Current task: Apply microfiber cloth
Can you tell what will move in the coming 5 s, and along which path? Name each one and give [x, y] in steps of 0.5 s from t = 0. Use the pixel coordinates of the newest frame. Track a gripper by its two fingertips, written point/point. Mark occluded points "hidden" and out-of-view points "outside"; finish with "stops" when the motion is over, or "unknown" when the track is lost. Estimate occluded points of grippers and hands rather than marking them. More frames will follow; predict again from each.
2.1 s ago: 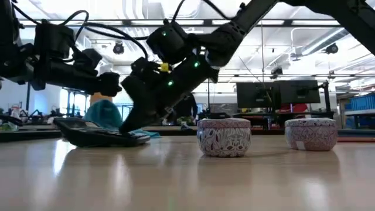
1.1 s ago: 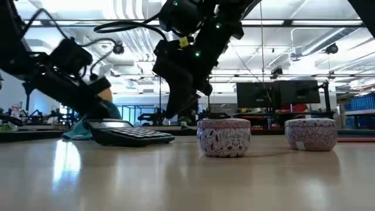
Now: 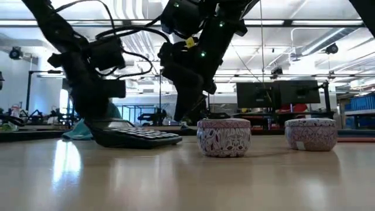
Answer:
black calculator: [130, 134] [158, 127] [181, 136] [182, 136] [181, 136] [179, 136] [177, 136] stops
round floral patterned tin: [224, 138] [224, 138] [226, 138] [233, 139] stops
round pink patterned tin: [311, 134] [311, 134] [311, 134] [311, 134] [307, 134] [289, 135] [271, 135] [260, 135] stops
left gripper: [94, 125]/[102, 121] [117, 108]/[127, 101] [147, 130]/[155, 122] [144, 141]/[147, 139] [136, 128]/[138, 126] [135, 102]/[135, 101] [134, 76]/[132, 75] [133, 60]/[130, 59] [132, 59]/[130, 58] [132, 57]/[129, 56] [126, 32]/[123, 32]
right gripper: [176, 121]/[179, 120] [177, 121]/[180, 120] [210, 84]/[213, 84] [331, 91]/[335, 90] [343, 124]/[348, 122] [295, 108]/[299, 107] [247, 93]/[250, 92] [210, 70]/[212, 69] [189, 36]/[191, 36] [168, 2]/[170, 3] [170, 7]/[173, 4]

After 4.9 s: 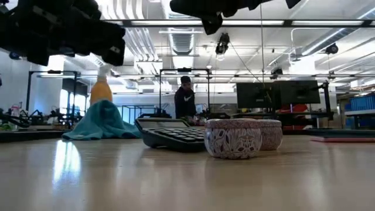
left gripper: [125, 31]/[122, 32] [134, 42]/[126, 36] [142, 52]/[129, 40] [137, 48]/[125, 37] [121, 41]/[110, 31] [110, 39]/[101, 29] [110, 41]/[101, 33] [109, 40]/[101, 31] [107, 37]/[100, 27] [104, 42]/[99, 34] [99, 42]/[94, 34]
right gripper: [170, 6]/[172, 3] [173, 14]/[175, 11] [176, 21]/[178, 18] [177, 16]/[179, 13] [185, 21]/[187, 18] [198, 36]/[201, 32] [212, 40]/[216, 34] [225, 44]/[228, 37] [244, 48]/[247, 39] [269, 50]/[273, 43] [286, 54]/[289, 50]

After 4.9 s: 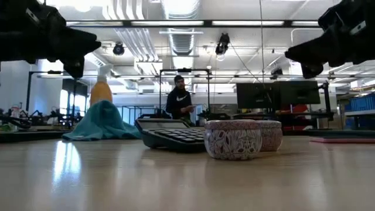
left gripper: [101, 44]/[97, 37] [94, 35]/[88, 28] [93, 37]/[87, 29] [94, 38]/[88, 30] [95, 39]/[89, 31] [93, 33]/[88, 26] [92, 33]/[89, 29] [94, 40]/[92, 37] [96, 46]/[94, 43] [97, 55]/[95, 52] [99, 62]/[96, 59]
right gripper: [285, 54]/[288, 49] [288, 56]/[290, 53] [294, 62]/[296, 59] [294, 57]/[296, 54] [294, 52]/[296, 50] stops

